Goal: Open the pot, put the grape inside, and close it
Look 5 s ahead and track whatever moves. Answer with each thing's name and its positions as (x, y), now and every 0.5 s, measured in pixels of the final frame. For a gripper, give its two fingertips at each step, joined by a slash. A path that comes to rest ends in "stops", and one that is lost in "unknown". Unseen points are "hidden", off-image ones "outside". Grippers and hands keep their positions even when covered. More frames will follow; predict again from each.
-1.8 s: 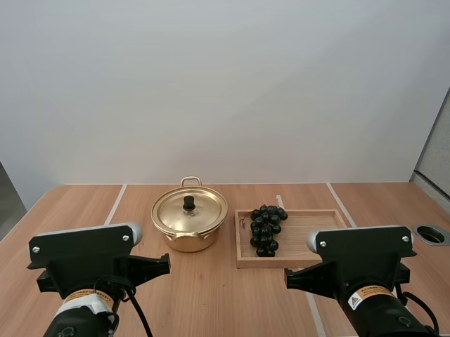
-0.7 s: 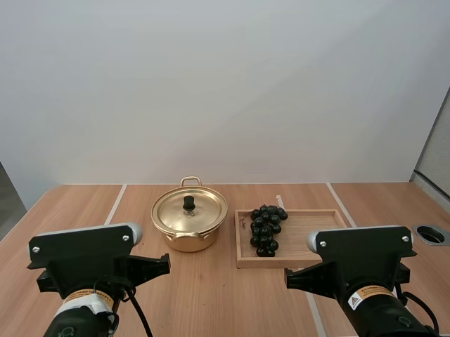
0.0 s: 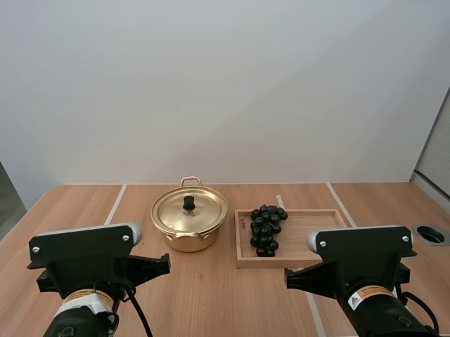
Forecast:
robot's left gripper: (122, 240)/(122, 240) (122, 240)/(122, 240) (122, 240)/(122, 240) (122, 240)/(122, 240) (122, 240)/(122, 240) (122, 240)/(122, 240) (122, 240)/(122, 240) (122, 240)/(122, 240) (122, 240)/(122, 240) (110, 184)/(110, 184) (101, 132)/(101, 132)
robot's right gripper: (326, 248)/(326, 248) (326, 248)/(326, 248) (326, 248)/(326, 248) (326, 248)/(326, 248) (326, 248)/(326, 248) (326, 248)/(326, 248) (326, 248)/(326, 248) (326, 248)/(326, 248) (326, 248)/(326, 248) (338, 189)/(338, 189) (334, 137)/(334, 137)

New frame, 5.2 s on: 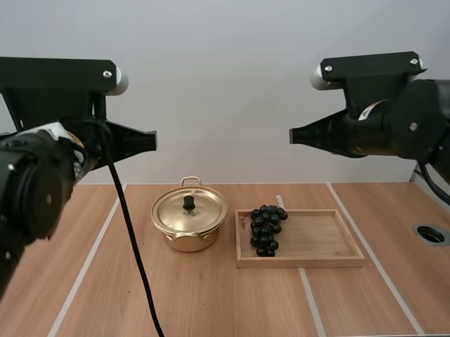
gold pot lid with black knob: (189, 209) (189, 209) (189, 209) (189, 209) (189, 209) (189, 209) (189, 209) (189, 209) (189, 209) (188, 200) (183, 152)
robot's left gripper: (102, 129)/(102, 129) (105, 127)/(105, 127) (154, 139)/(154, 139) (161, 151)/(174, 160) (181, 155)/(206, 176) (185, 178)/(208, 195) (185, 187)/(208, 200) (179, 190)/(203, 202) (180, 196)/(203, 208) (187, 199)/(196, 203) (185, 156)/(195, 161)
robot's right gripper: (330, 134)/(330, 134) (327, 127)/(327, 127) (320, 133)/(320, 133) (299, 153)/(301, 153) (280, 165)/(313, 157) (279, 167)/(313, 159) stops

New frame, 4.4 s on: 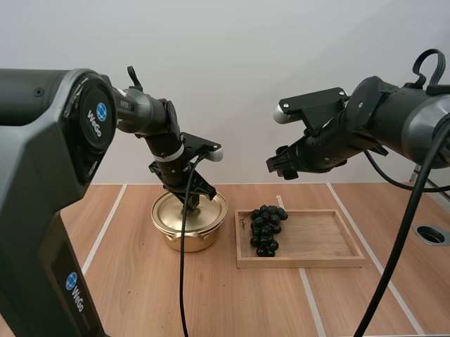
gold pot lid with black knob: (189, 209) (184, 162) (179, 114) (176, 82) (176, 73) (178, 71) (178, 71) (176, 62) (173, 31) (172, 13) (154, 3)
bunch of dark grapes: (266, 230) (266, 230) (266, 230) (267, 230) (267, 230) (260, 231) (259, 229) (256, 209) (253, 179) (217, 170) (192, 190)
robot's left gripper: (187, 199)/(196, 204) (186, 174)/(196, 179) (176, 98)/(188, 104) (167, 60)/(182, 67) (165, 55)/(180, 62) (167, 56)/(183, 63) (168, 56)/(183, 63) (168, 55)/(183, 62) (159, 9)/(177, 17) outside outside
robot's right gripper: (279, 167)/(313, 159) (279, 168)/(312, 159) (269, 192)/(300, 188) (255, 204)/(283, 205) (252, 217)/(279, 219) (250, 216)/(264, 217) (251, 216)/(263, 217) (248, 186)/(259, 187) (248, 165)/(260, 166) (215, 146)/(226, 145) (181, 173)/(192, 171)

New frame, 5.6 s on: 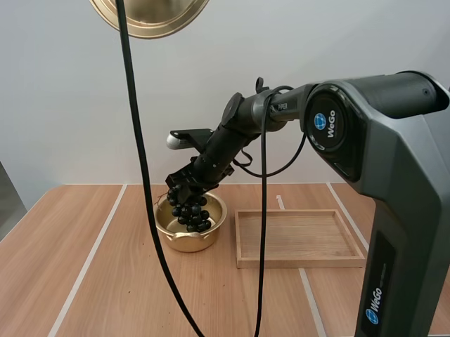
gold pot lid with black knob: (149, 3) (149, 3) (149, 3) (149, 3) (149, 3) (149, 3) (150, 3) (152, 5) (159, 32) (172, 100) (179, 158)
bunch of dark grapes: (189, 208) (189, 212) (190, 216) (190, 220) stops
robot's left gripper: outside outside outside outside outside outside outside outside outside/(166, 2) (165, 86)/(179, 90) (173, 150)/(184, 154)
robot's right gripper: (181, 197)/(192, 194) (185, 200)/(195, 197) (187, 212)/(197, 209) (187, 217)/(196, 214) (186, 216)/(196, 214) (176, 215)/(200, 210) (172, 181)/(197, 175) (207, 147)/(234, 139) (279, 133)/(280, 133) (300, 109)/(300, 109) (295, 106)/(295, 106)

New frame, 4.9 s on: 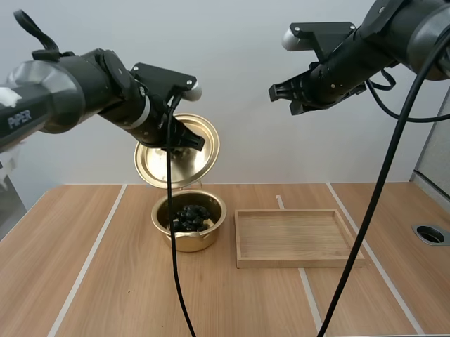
gold pot lid with black knob: (176, 151) (189, 185) (186, 197) (186, 199) (185, 201) (186, 204) (188, 205) (191, 207) stops
robot's left gripper: (171, 139)/(182, 143) (184, 173)/(194, 177) (183, 185)/(192, 189) (183, 190)/(192, 193) (184, 185)/(194, 189) (181, 196)/(191, 199) (181, 193)/(191, 197) (182, 191)/(191, 195) (186, 197)/(195, 201) (185, 199)/(194, 203) (180, 198)/(197, 206)
robot's right gripper: (295, 106)/(295, 106) (294, 107)/(294, 107) (293, 111)/(293, 111) (292, 111)/(292, 111) (291, 110)/(291, 110) (287, 110)/(287, 110) stops

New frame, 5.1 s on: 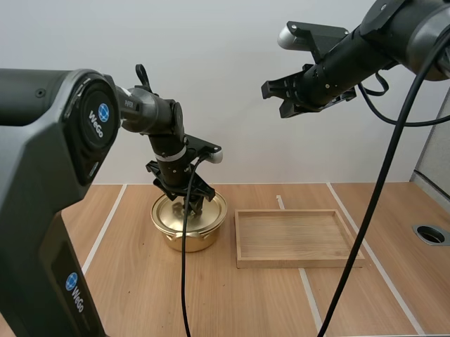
robot's left gripper: (176, 196)/(199, 208) (173, 142)/(200, 155) (169, 77)/(183, 84) (164, 56)/(164, 56) (134, 64)/(134, 65) (101, 122)/(102, 122) (95, 185)/(96, 185) (85, 178)/(85, 178) (103, 206)/(104, 206) (132, 240)/(132, 240) (130, 238)/(130, 238)
robot's right gripper: (285, 109)/(285, 109) (284, 109)/(285, 109) (284, 111)/(284, 111) (279, 108)/(279, 108) (295, 123)/(295, 123) (294, 152)/(294, 152) (290, 180)/(290, 180) (290, 197)/(290, 197) (290, 203)/(290, 203) (292, 211)/(292, 211) (294, 212)/(294, 212)

